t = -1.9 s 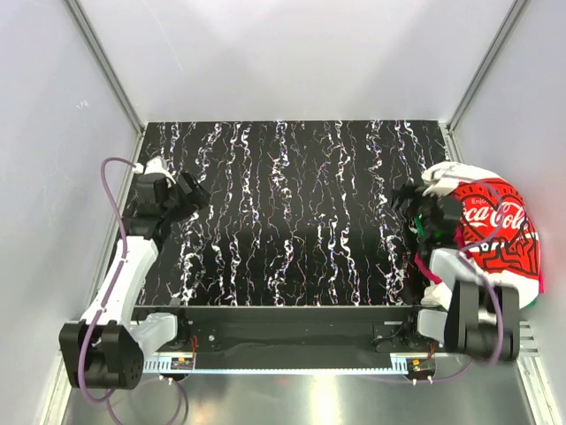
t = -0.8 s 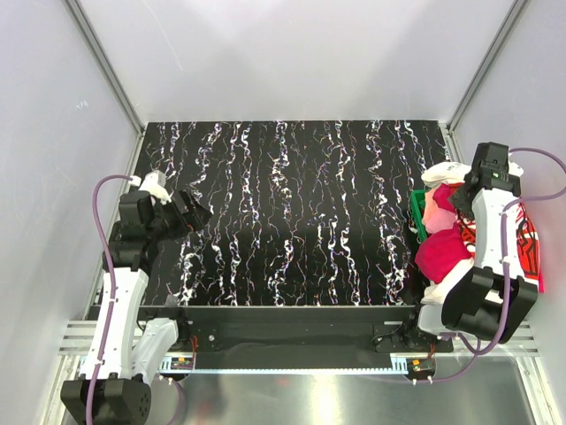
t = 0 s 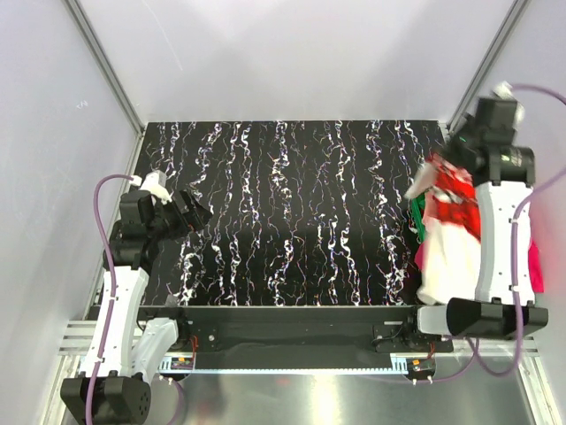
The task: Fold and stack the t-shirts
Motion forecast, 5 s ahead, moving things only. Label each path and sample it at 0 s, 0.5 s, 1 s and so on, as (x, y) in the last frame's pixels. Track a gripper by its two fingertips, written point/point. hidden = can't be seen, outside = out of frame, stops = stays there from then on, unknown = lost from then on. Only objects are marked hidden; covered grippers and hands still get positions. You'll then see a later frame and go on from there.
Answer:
white t-shirt with red Coca-Cola print: (462, 228) (281, 182) (263, 201) (263, 201) (263, 201) (271, 200) (296, 198) (295, 200) (293, 202) (292, 204) (286, 201)
robot's left gripper: (185, 222)/(211, 213) (182, 222)/(208, 213) (197, 228)/(225, 222) (185, 224)/(216, 217) (180, 230)/(210, 223) (182, 230)/(210, 224) (192, 233)/(218, 225) (198, 236)/(220, 228) (199, 223)/(217, 214) (213, 217)/(213, 217) (193, 194)/(193, 194)
robot's right gripper: (442, 149)/(442, 149) (342, 147)/(343, 147) (346, 209)/(374, 220) (253, 233)/(278, 229) (267, 236)/(281, 231) (275, 227)/(275, 227) (348, 182)/(374, 195) (340, 211)/(366, 223) (341, 216)/(366, 226) (340, 217)/(366, 227) (336, 209)/(362, 218)

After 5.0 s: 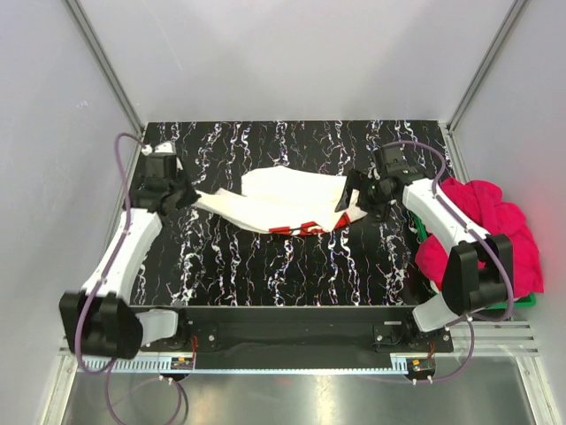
white t-shirt with red Coca-Cola print: (287, 201) (270, 209) (270, 209) (270, 209) (270, 209) (270, 209) (270, 209) (270, 209) (270, 209) (271, 208) (270, 200)
robot's left gripper: (195, 195)/(195, 195) (188, 222)/(188, 222) (188, 222)/(188, 222) (188, 222)/(188, 222) (188, 222)/(188, 222) (188, 222)/(188, 222) (188, 222)/(188, 222) (188, 222)/(188, 222) (188, 222)/(188, 222) (188, 222)/(188, 222) (166, 185)/(166, 185)
robot's right gripper: (337, 210)/(362, 220) (308, 222)/(328, 225) (307, 232)/(320, 234) (307, 232)/(314, 233) (306, 230)/(313, 231) (302, 229)/(311, 230) (298, 227)/(309, 230) (296, 228)/(308, 230) (300, 228)/(304, 229) (307, 226)/(307, 226) (339, 151)/(339, 151)

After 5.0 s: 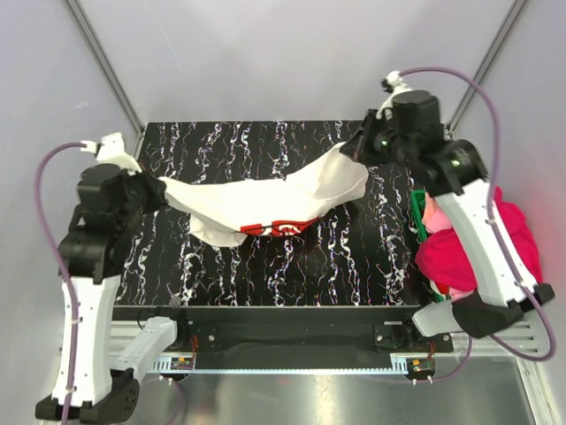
white t-shirt with red Coca-Cola print: (270, 199) (262, 225) (282, 223) (273, 202) (260, 192) (258, 193) (271, 212) (275, 218) stops
robot's left gripper: (163, 182)/(163, 182) (80, 186)/(80, 186) (65, 121)/(65, 121) (169, 185)/(194, 176) (163, 182)/(190, 171) (182, 220)/(207, 208) (177, 232)/(203, 219) (180, 236)/(205, 223) (191, 217)/(213, 205) (200, 211)/(222, 200) (206, 222)/(227, 210)
robot's right gripper: (343, 149)/(343, 149) (437, 148)/(437, 148) (469, 19)/(469, 19) (339, 142)/(363, 147) (311, 126)/(336, 132) (303, 185)/(325, 193) (330, 225)/(353, 239) (328, 200)/(354, 211) (321, 168)/(344, 178) (326, 162)/(347, 174) (337, 172)/(358, 185)

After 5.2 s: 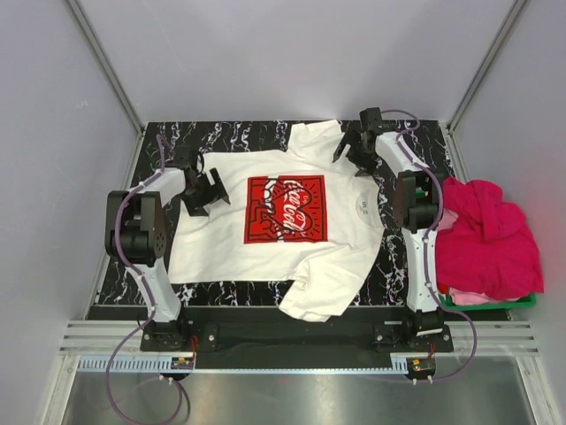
white t-shirt with red Coca-Cola print: (280, 220) (283, 213) (283, 213) (283, 213) (283, 213) (283, 213) (283, 212) (284, 213) (285, 210) (285, 203) (285, 193)
robot's left gripper: (207, 214)/(229, 203) (204, 193)/(227, 182) (178, 254)/(200, 236) (177, 269)/(193, 252) (187, 264)/(188, 263) (187, 258)/(187, 258) (187, 258)/(187, 258) (193, 256)/(193, 256) (193, 251)/(193, 251) (191, 239)/(191, 239) (192, 225)/(192, 225)
robot's right gripper: (335, 163)/(356, 175) (341, 157)/(363, 168) (337, 208)/(362, 220) (333, 265)/(359, 276) (332, 294)/(357, 305) (317, 312)/(335, 318) (324, 317)/(324, 317) (349, 299)/(349, 299) (368, 280)/(368, 280) (353, 206)/(353, 206) (356, 180)/(356, 180)

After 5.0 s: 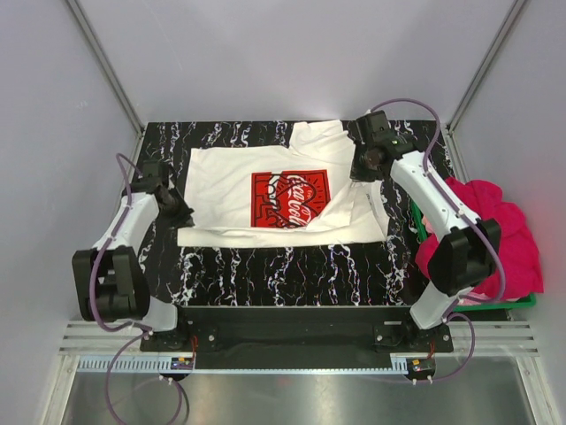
robot's left gripper: (192, 224)/(192, 224) (191, 212)/(191, 212) (195, 209)/(195, 209) (176, 208)/(196, 197) (166, 233)/(189, 221) (167, 235)/(190, 224) stops
robot's right gripper: (356, 179)/(356, 179) (362, 161)/(362, 161) (355, 164)/(355, 164) (342, 177)/(362, 185) (334, 192)/(347, 200) (333, 196)/(343, 203) (335, 200)/(339, 203) (328, 180)/(328, 180) (308, 153)/(321, 162) (332, 171)/(347, 180) (310, 157)/(325, 162)

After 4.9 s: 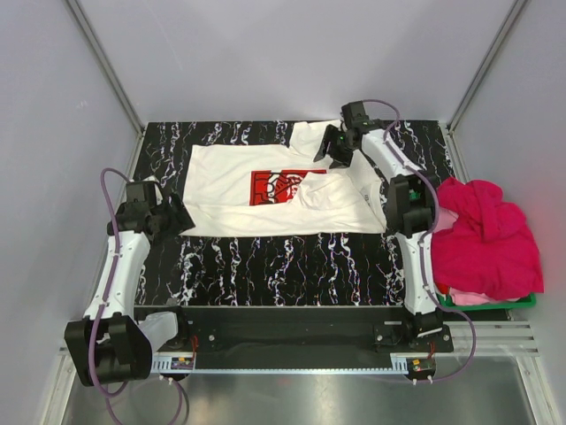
white t-shirt with red Coca-Cola print: (284, 185) (284, 185) (284, 185) (284, 185) (284, 185) (284, 185) (284, 185) (284, 185) (283, 187) (283, 207) (284, 225)
robot's left gripper: (170, 236)/(193, 224) (174, 236)/(197, 224) (178, 235)/(200, 224) (178, 234)/(200, 223) (178, 234)/(200, 223) (178, 236)/(200, 224) (178, 253)/(198, 234) (177, 246)/(193, 228) (183, 233)/(183, 233) (169, 240)/(170, 240) (173, 276)/(195, 254)
robot's right gripper: (315, 161)/(329, 167) (305, 175)/(318, 176) (311, 175)/(317, 175) (313, 175)/(314, 175) (303, 174)/(304, 174) (294, 172)/(317, 170) (348, 210)/(373, 219) (353, 218)/(373, 231) (365, 227)/(365, 227) (375, 234)/(376, 235) (372, 242)/(392, 258)

